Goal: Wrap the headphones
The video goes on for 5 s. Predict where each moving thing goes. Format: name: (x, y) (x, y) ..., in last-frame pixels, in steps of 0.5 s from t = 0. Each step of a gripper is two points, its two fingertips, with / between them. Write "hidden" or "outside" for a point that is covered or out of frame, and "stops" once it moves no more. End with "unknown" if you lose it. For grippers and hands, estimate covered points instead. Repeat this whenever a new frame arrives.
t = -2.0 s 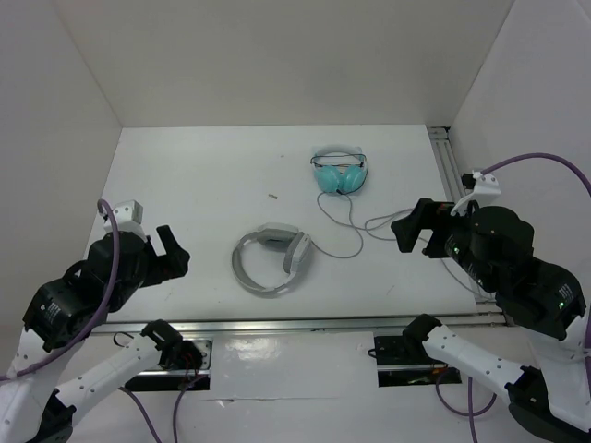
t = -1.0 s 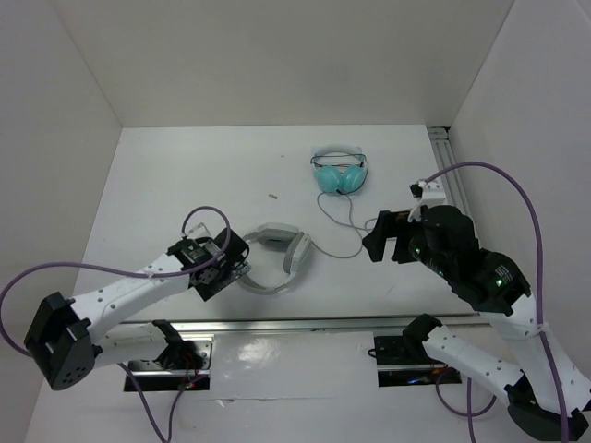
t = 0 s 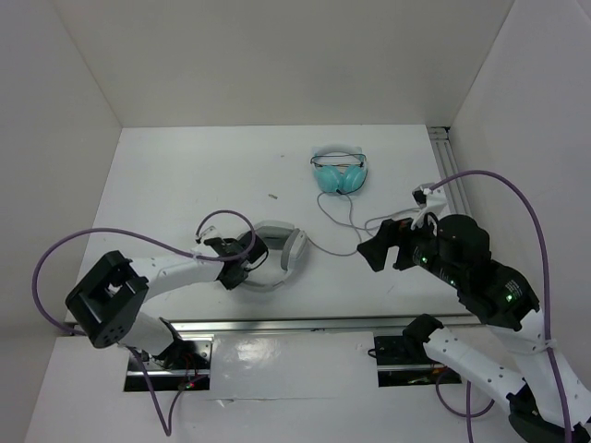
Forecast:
grey-white headphones with cable: (268, 256) (240, 210) (212, 183) (215, 188) (195, 194) (195, 192) (224, 208) (265, 248) (280, 282) (273, 299) (267, 311)
robot's left gripper: (234, 280)/(235, 279) (175, 203)/(176, 203) (156, 189)/(158, 188) (157, 190)/(159, 190) (140, 197)/(142, 197) (133, 197)/(134, 196) (170, 205)/(171, 205) (230, 222)/(231, 223) (251, 240)/(252, 241) (251, 253)/(252, 254) (247, 261)/(248, 263)
robot's right gripper: (358, 245)/(388, 237) (325, 246)/(341, 226) (295, 220)/(311, 195) (267, 222)/(285, 202) (275, 219)/(289, 206) (284, 219)/(284, 219) (307, 209)/(307, 209) (307, 216)/(307, 216) (305, 225)/(305, 225) (303, 229)/(303, 229) (277, 243)/(279, 240)

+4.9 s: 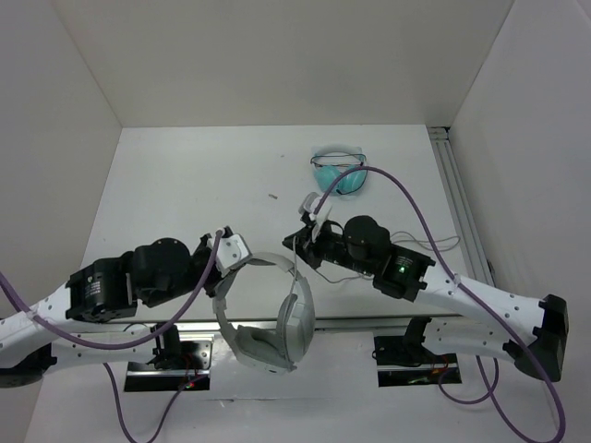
grey-white headphones with cable: (266, 312) (274, 308) (264, 244) (234, 194) (231, 154) (222, 171) (224, 204) (197, 178) (193, 176) (198, 176) (221, 196)
robot's left gripper: (245, 260)/(246, 262) (249, 252)/(249, 253) (214, 213)/(215, 214) (173, 199)/(174, 198) (165, 161)/(167, 161) (159, 180)/(161, 180) (167, 209)/(168, 209) (140, 192)/(141, 192) (144, 195)/(145, 195) (151, 195)/(152, 194) (177, 204)/(178, 204)
robot's right gripper: (283, 241)/(284, 239) (259, 265)/(264, 254) (252, 278)/(256, 269) (246, 295)/(246, 294) (244, 325)/(244, 325) (233, 339)/(233, 339) (250, 299)/(250, 299) (269, 323)/(269, 323) (274, 325)/(274, 325) (282, 318)/(282, 318) (255, 316)/(255, 316)

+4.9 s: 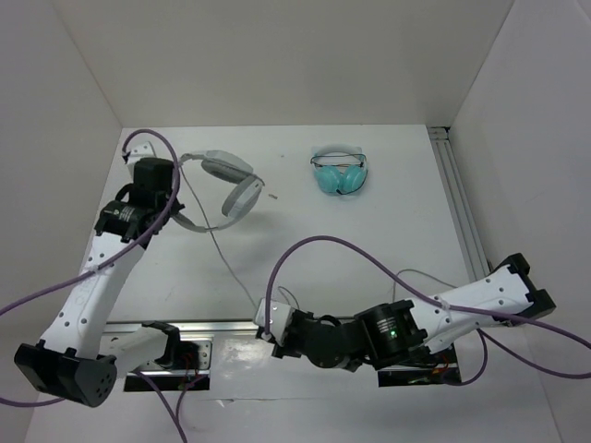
grey-white headphones with cable: (216, 191) (250, 229) (263, 239) (267, 240) (257, 247) (261, 222) (256, 190) (254, 162) (223, 127) (216, 161) (254, 220)
robot's left gripper: (166, 202)/(168, 201) (203, 218)/(205, 218) (221, 224)/(222, 224) (221, 214)/(223, 215) (214, 217)/(215, 218) (209, 196)/(211, 196) (197, 191)/(198, 191) (196, 165)/(197, 165) (161, 136)/(162, 135) (156, 168)/(157, 167) (214, 201)/(215, 202)
robot's right gripper: (261, 321)/(261, 321) (269, 246)/(269, 246) (278, 178)/(278, 178) (310, 123)/(310, 123) (306, 149)/(306, 149) (268, 203)/(268, 203) (244, 247)/(244, 247) (250, 291)/(251, 290) (267, 303)/(267, 303) (249, 333)/(249, 333) (262, 266)/(262, 266)

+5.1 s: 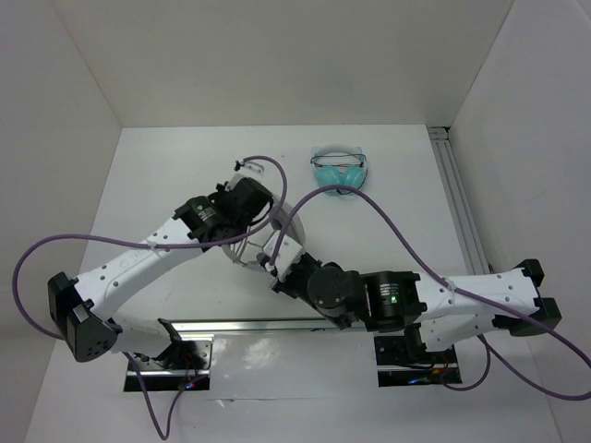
grey-white headphones with cable: (264, 233) (268, 267) (268, 270) (269, 251) (276, 187) (249, 133) (231, 150) (220, 185) (248, 229) (267, 256) (275, 279)
robot's left gripper: (221, 211)/(222, 212) (229, 240)/(230, 241) (225, 237)/(226, 237) (223, 220)/(225, 221) (219, 180)/(220, 180) (187, 140)/(189, 140) (164, 156)/(166, 155) (166, 192)/(167, 192) (197, 221)/(198, 221) (223, 235)/(224, 235) (233, 250)/(234, 251)
robot's right gripper: (271, 253)/(271, 253) (329, 189)/(329, 189) (329, 160)/(329, 160) (295, 191)/(295, 191) (276, 263)/(277, 262) (284, 292)/(284, 292) (261, 325)/(261, 325) (253, 328)/(253, 328) (297, 222)/(297, 222) (321, 185)/(321, 185) (331, 157)/(331, 157)

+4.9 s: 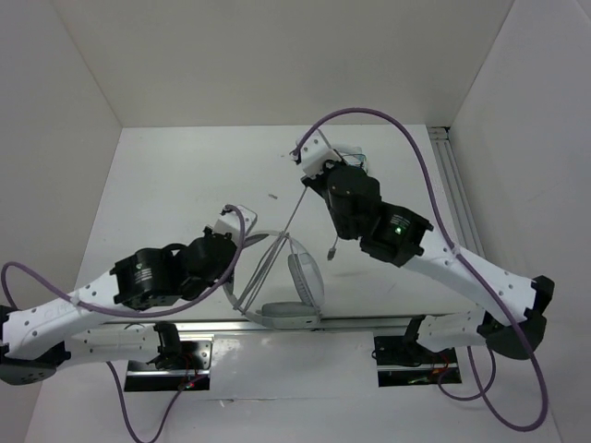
grey-white headphones with cable: (275, 281) (271, 273) (285, 234) (283, 206) (279, 193) (277, 195) (270, 193) (258, 187) (244, 189) (248, 211) (277, 263)
robot's left gripper: (235, 250)/(236, 251) (228, 236)/(229, 237) (239, 209)/(240, 209) (223, 179)/(224, 179) (220, 182)/(222, 182) (218, 185)/(220, 185) (213, 184)/(215, 184) (196, 184)/(198, 183) (177, 174)/(178, 174) (200, 208)/(201, 208) (235, 240)/(236, 240)
robot's right gripper: (332, 158)/(332, 158) (310, 166)/(310, 166) (273, 237)/(273, 236) (267, 254)/(267, 253) (262, 262)/(263, 259) (261, 272)/(264, 268) (265, 276)/(265, 276) (266, 283)/(268, 282) (256, 321)/(257, 319) (258, 292)/(260, 289) (309, 232)/(311, 230)

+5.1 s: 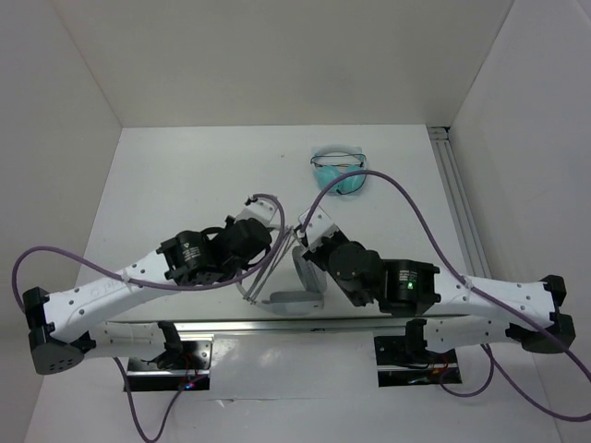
grey-white headphones with cable: (281, 270) (280, 269) (276, 277) (269, 280) (275, 269) (318, 246) (348, 234) (353, 238) stops
robot's left gripper: (240, 243)/(241, 244) (238, 244)/(239, 245) (241, 252)/(242, 253) (225, 248)/(227, 249) (238, 244)/(239, 244) (287, 225)/(289, 225) (309, 233)/(310, 233) (301, 237)/(322, 236) (286, 218)/(318, 217) (169, 246)/(197, 246) (164, 270)/(191, 271)
robot's right gripper: (312, 227)/(315, 225) (315, 217)/(317, 215) (301, 227)/(304, 224) (308, 222)/(319, 211) (332, 168)/(367, 160) (367, 159)/(406, 161) (366, 178)/(403, 178) (363, 184)/(399, 183) (359, 196)/(393, 191) (402, 227)/(436, 220) (421, 260)/(456, 255)

